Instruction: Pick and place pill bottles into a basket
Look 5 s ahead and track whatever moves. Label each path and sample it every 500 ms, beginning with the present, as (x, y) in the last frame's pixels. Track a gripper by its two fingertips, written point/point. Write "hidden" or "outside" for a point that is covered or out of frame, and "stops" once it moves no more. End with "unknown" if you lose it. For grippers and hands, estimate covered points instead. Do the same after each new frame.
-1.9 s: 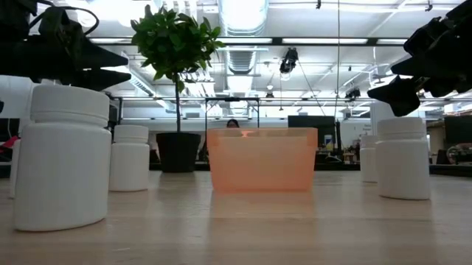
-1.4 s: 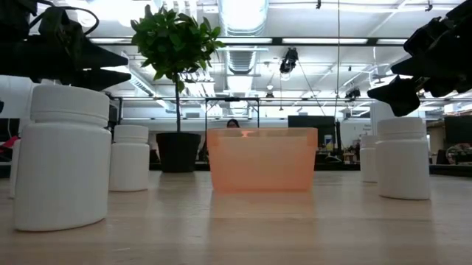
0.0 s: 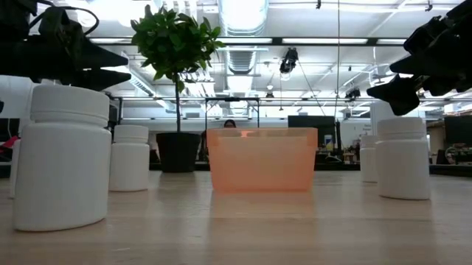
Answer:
white pill bottle: (375, 158) (375, 158) (375, 158) (375, 158) (375, 158) (375, 158) (375, 158) (375, 158) (359, 139) (336, 104) (311, 99)
robot's right gripper: (388, 70)/(367, 92) (379, 76)/(363, 95) (383, 83)/(366, 97) (375, 103)/(361, 110) (375, 123)/(361, 126) (379, 138)/(365, 139) (377, 144)/(365, 144) (378, 143)/(369, 144) (364, 128)/(356, 130) (341, 87)/(335, 92) (304, 74)/(298, 79)

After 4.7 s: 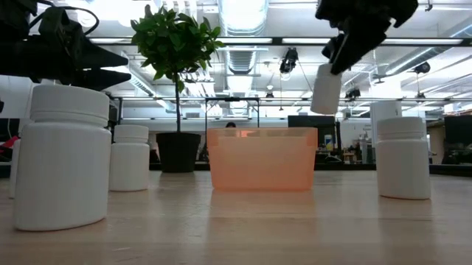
white pill bottle: (327, 89) (300, 105) (285, 115) hidden hidden hidden hidden hidden hidden hidden hidden
robot's right gripper: (332, 74)/(326, 80) (287, 77)/(282, 81) (284, 101)/(281, 104) (283, 135)/(279, 136) (282, 143)/(278, 142) (285, 143)/(279, 143) (297, 124)/(291, 127) (344, 96)/(327, 112) (391, 68)/(359, 92) (406, 81)/(370, 98) (409, 79)/(369, 99)

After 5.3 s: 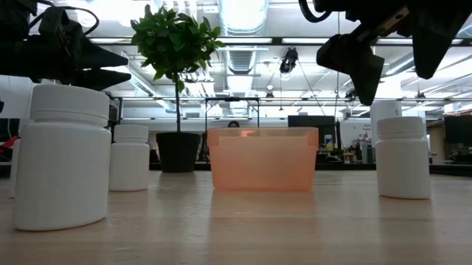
white pill bottle: (403, 158) (403, 158) (403, 158) (403, 158) (389, 132) (343, 101) (314, 104) (290, 116) (281, 145) hidden hidden
robot's right gripper: (419, 79)/(367, 103) (427, 100)/(371, 120) (428, 123)/(374, 137) (414, 129)/(378, 137) (398, 109)/(374, 117) (349, 75)/(333, 84) (310, 71)/(300, 79) (289, 90)/(281, 94) (286, 124)/(277, 126) (285, 136)/(276, 138) (290, 137)/(279, 139)

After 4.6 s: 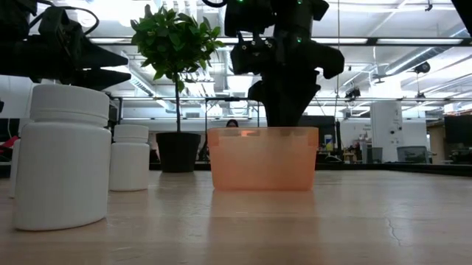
robot's right gripper: (284, 134)/(275, 136) (290, 137)/(278, 139) (294, 126)/(280, 130) (322, 96)/(308, 109) (360, 86)/(353, 98) (434, 84)/(411, 93) outside/(464, 96) outside outside/(469, 112) outside/(462, 114) outside/(468, 138)

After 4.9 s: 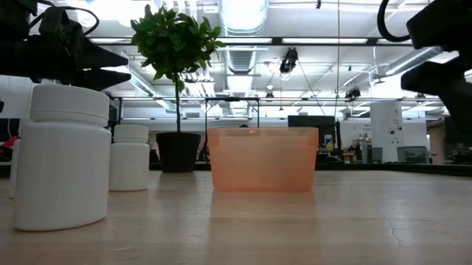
white pill bottle: hidden hidden hidden (438, 111) (341, 78) (293, 93) (295, 132) (297, 156) stops
robot's right gripper: outside/(469, 135) outside outside (442, 87)/(418, 98) (347, 58)/(333, 68) (300, 72)/(288, 79) (301, 111)/(288, 114) (302, 134)/(289, 135) (306, 125)/(286, 128) (289, 109)/(275, 114) (226, 75)/(217, 85)

